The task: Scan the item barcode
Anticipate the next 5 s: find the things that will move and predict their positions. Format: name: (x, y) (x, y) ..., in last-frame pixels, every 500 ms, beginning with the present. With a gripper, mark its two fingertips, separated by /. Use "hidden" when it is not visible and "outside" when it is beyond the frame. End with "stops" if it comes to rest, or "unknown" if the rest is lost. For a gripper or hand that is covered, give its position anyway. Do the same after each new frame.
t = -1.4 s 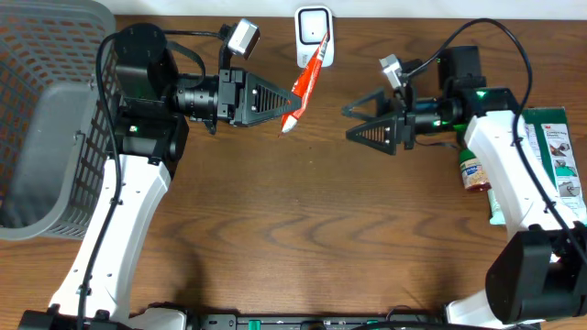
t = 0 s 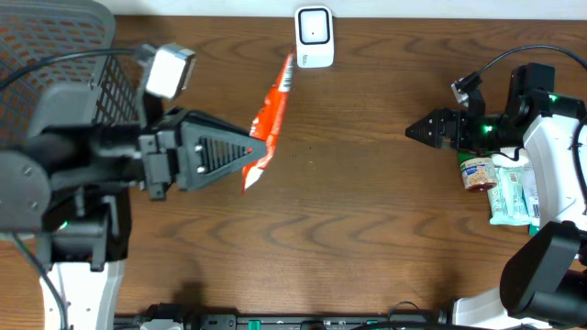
red stick sachet: (269, 122) (263, 90) (256, 58) (244, 42) (233, 86) (249, 27) (273, 18) (297, 9) (311, 10) (314, 15) (314, 18)
robot's left gripper: (263, 142)/(263, 143) (261, 125)/(261, 126) (266, 69)/(266, 69) (247, 59)/(247, 58) (231, 100)/(232, 100) (232, 55)/(234, 56) (254, 22)/(255, 23) (272, 21)/(273, 22) (288, 28)/(289, 30) (294, 39)/(295, 40) (294, 38)/(295, 39)
robot's right gripper: (409, 132)/(435, 139) (420, 123)/(446, 134) (490, 132)/(519, 155) (503, 146)/(540, 169) stops

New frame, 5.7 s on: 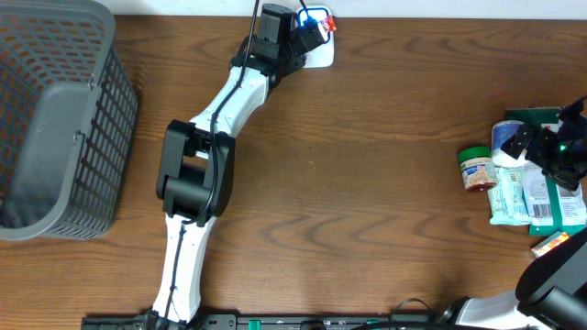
red stick sachet: (315, 22) (315, 4) (354, 84) (383, 124) (411, 163) (428, 187) stops
robot's left gripper: (292, 38)/(293, 39) (289, 31)/(291, 32) (344, 94)/(346, 95) (415, 156)/(417, 156) (427, 185)/(457, 195) (395, 142)/(428, 148) (252, 87)/(296, 88) (190, 85)/(233, 78) stops
robot's right gripper: (504, 147)/(542, 170) (504, 147)/(541, 170) (504, 147)/(542, 170) (507, 142)/(545, 164) (507, 140)/(544, 162) (489, 132)/(500, 148) (461, 132)/(487, 152) (437, 130)/(469, 150) (437, 131)/(470, 150) (437, 131)/(470, 150) (454, 110)/(494, 123)

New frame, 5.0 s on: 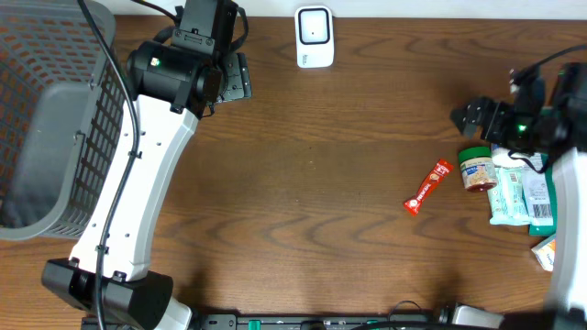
robot's right gripper: (454, 110)/(494, 123) (448, 101)/(516, 77) (461, 195)/(539, 169) (436, 215)/(504, 194) (443, 193)/(519, 181) (420, 184)/(480, 171) (406, 195)/(456, 181) (416, 191)/(467, 183) (421, 189)/(472, 185) stops

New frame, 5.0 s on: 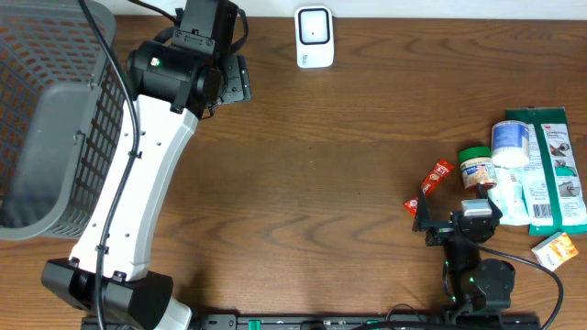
robot's left gripper: (189, 88)/(232, 81) (167, 71)/(215, 59) (54, 121)/(108, 93) (25, 229)/(75, 195) (46, 268)/(88, 240) (62, 204)/(99, 186) (107, 184)/(130, 171) (131, 200)/(153, 181) (141, 193)/(178, 184) stops

